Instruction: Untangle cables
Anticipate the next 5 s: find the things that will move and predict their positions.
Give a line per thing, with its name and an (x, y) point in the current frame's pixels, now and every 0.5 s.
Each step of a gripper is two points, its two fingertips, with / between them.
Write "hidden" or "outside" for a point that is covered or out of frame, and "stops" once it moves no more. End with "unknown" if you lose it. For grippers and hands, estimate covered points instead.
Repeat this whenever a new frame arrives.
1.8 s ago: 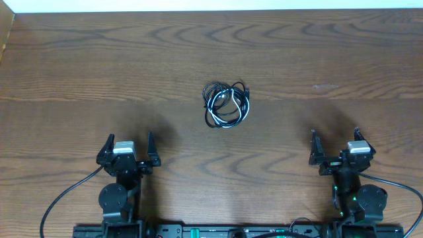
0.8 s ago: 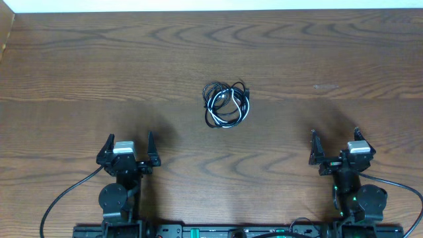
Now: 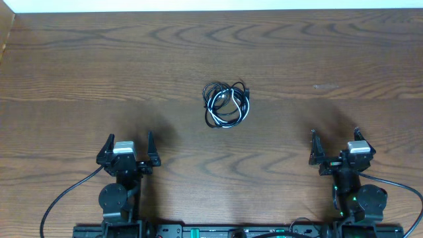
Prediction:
robot's left gripper: (116, 135)/(151, 134) (116, 135)/(151, 134) (116, 135)/(151, 134) (116, 135)/(151, 134) (117, 131)/(153, 131) (119, 117)/(155, 120) (121, 113)/(157, 115) (121, 105)/(156, 106) (130, 104)/(164, 106) (153, 98)/(184, 98) (191, 97)/(216, 96)
robot's right gripper: (315, 134)/(352, 130) (315, 134)/(352, 130) (316, 134)/(353, 131) (316, 133)/(352, 131) (309, 136)/(344, 129) (308, 130)/(344, 120) (301, 104)/(334, 88) (307, 74)/(333, 55) (303, 77)/(323, 67) (303, 81)/(324, 71) (308, 83)/(331, 78)

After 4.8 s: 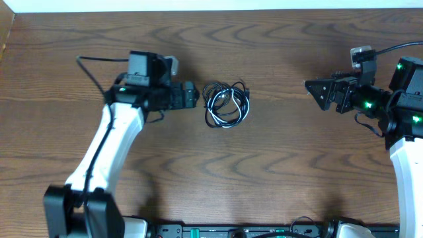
black cable: (225, 102) (225, 102) (225, 102) (225, 102) (227, 104) (231, 104) (226, 86) (227, 81) (227, 81) (232, 86) (231, 89)
white cable: (229, 108) (229, 108) (229, 108) (229, 108) (231, 108) (233, 108) (229, 91) (230, 86) (229, 87) (235, 91) (234, 96)
robot's left gripper: (172, 96)/(200, 95) (205, 105)/(225, 103) (203, 106)/(221, 104) (203, 104)/(221, 103) (209, 107)/(220, 106) (216, 102)/(217, 102) (217, 80)/(218, 80) (219, 78)/(220, 78) (218, 78)/(220, 78) (224, 82)/(225, 81) (225, 83)/(226, 83)
robot's right gripper: (306, 83)/(330, 77) (310, 84)/(333, 80) (311, 84)/(333, 80) (311, 84)/(333, 80) (310, 84)/(333, 80) (310, 83)/(333, 79) (290, 75)/(309, 69) (280, 78)/(298, 72) (259, 82)/(274, 78) (240, 78)/(251, 73) (252, 77)/(252, 77)

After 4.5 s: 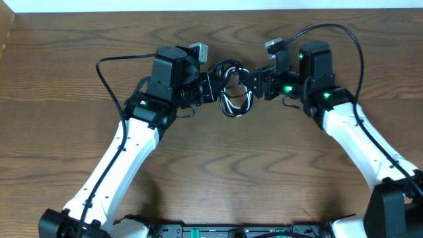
black cable: (232, 86) (231, 89) (230, 93) (229, 94) (229, 94) (229, 94) (229, 94) (230, 94) (234, 93) (244, 93) (256, 97)
white cable: (235, 91) (234, 96) (233, 100) (232, 102) (231, 102) (230, 102) (231, 101) (231, 100) (236, 98) (245, 97) (255, 102)
robot's left gripper: (224, 82)/(225, 81) (225, 83)/(226, 83) (224, 88)/(225, 87) (224, 88)/(225, 87) (224, 88)/(225, 87) (224, 88)/(225, 87) (224, 88)/(225, 88) (224, 88)/(225, 87) (225, 89)/(226, 89) (218, 96)/(220, 96) (210, 101)/(211, 101)
robot's right gripper: (240, 78)/(251, 73) (252, 77)/(252, 77) (313, 81)/(313, 81) (299, 78)/(312, 80) (250, 84)/(265, 81) (235, 95)/(250, 93) (232, 98)/(246, 96) (233, 97)/(245, 96) (245, 91)/(246, 91) (269, 81)/(269, 81) (296, 92)/(296, 92)

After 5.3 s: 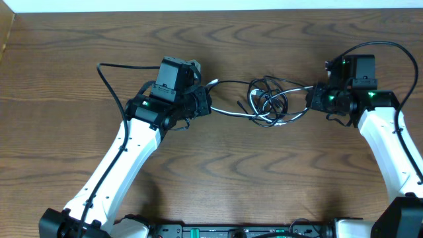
black cable: (266, 100) (262, 101) (258, 102) (252, 104) (239, 114) (237, 116) (239, 116) (240, 114) (239, 110) (236, 107) (234, 102)
white cable: (262, 105) (259, 107) (256, 109) (252, 112) (241, 118) (240, 120) (242, 120) (242, 117) (239, 112) (236, 108) (234, 104)
robot's left gripper: (209, 100)/(210, 100) (189, 103)/(190, 103) (169, 102)/(170, 102) (171, 102)/(172, 101) (192, 104)/(210, 104) (210, 109)/(232, 111) (223, 115)/(239, 117) (232, 118)/(240, 119) (233, 112)/(234, 112) (230, 100)/(231, 100) (231, 97)/(233, 97)
robot's right gripper: (309, 97)/(309, 97) (317, 103)/(317, 103) (321, 103)/(321, 103) (312, 95)/(312, 95) (272, 99)/(299, 102) (287, 98)/(314, 103) (287, 98)/(314, 103) (287, 98)/(312, 103) (264, 93)/(285, 93) (246, 94)/(263, 91) (245, 103)/(250, 103)

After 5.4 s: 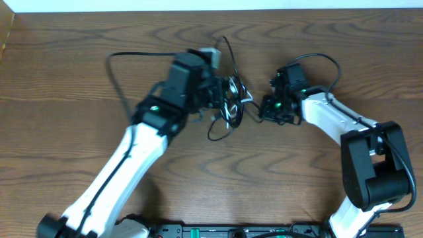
black cable: (232, 98) (209, 84) (217, 78) (218, 81) (221, 84) (221, 85) (222, 85) (226, 86) (230, 87) (234, 90) (233, 86)
white cable: (233, 100) (208, 83) (215, 78) (219, 83) (222, 87) (221, 89) (223, 89) (225, 89) (228, 90) (232, 93) (232, 88)
robot's left gripper: (227, 83)/(228, 84) (205, 66)/(206, 66) (209, 61)/(210, 61) (217, 65)/(218, 65) (222, 66)/(223, 66) (224, 67)/(225, 67) (225, 65)/(226, 65) (225, 65)/(226, 64) (231, 69)/(232, 69) (234, 74)/(235, 73) (236, 66)/(236, 66)
robot's right gripper: (261, 115)/(261, 115) (278, 103)/(278, 103) (260, 87)/(271, 87) (240, 90)/(253, 90) (226, 89)/(238, 90) (225, 91)/(237, 94) (229, 99)/(239, 101) (258, 102)/(258, 102) (253, 81)/(257, 79) (249, 82)/(250, 77) (236, 101)/(237, 96)

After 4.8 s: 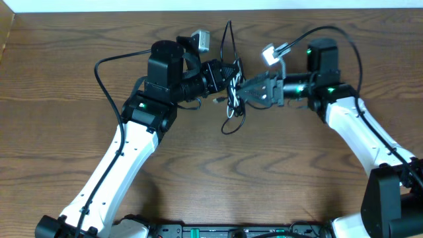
black cable: (235, 87) (231, 85) (225, 85) (223, 86) (206, 107) (205, 106) (205, 106) (207, 106) (209, 105) (212, 97) (211, 97)
white cable: (234, 89) (230, 87) (223, 89) (222, 91) (206, 108) (203, 107) (204, 107) (206, 105) (207, 104) (211, 95) (210, 97)
robot's left gripper: (237, 68)/(237, 67) (232, 65)/(233, 64) (231, 64)/(232, 64) (230, 63)/(231, 63) (215, 91)/(222, 88) (195, 113)/(210, 111) (175, 114)/(189, 111) (180, 119)/(189, 117) (186, 118)/(187, 117) (202, 86)/(203, 86) (210, 88)/(211, 88)
robot's right gripper: (239, 94)/(240, 89) (231, 103)/(233, 97) (215, 106)/(219, 100) (217, 100)/(217, 100) (235, 108)/(235, 108) (263, 107)/(269, 108) (266, 109)/(276, 110) (266, 109)/(276, 110) (259, 105)/(270, 106) (235, 92)/(242, 91) (221, 94)/(229, 92)

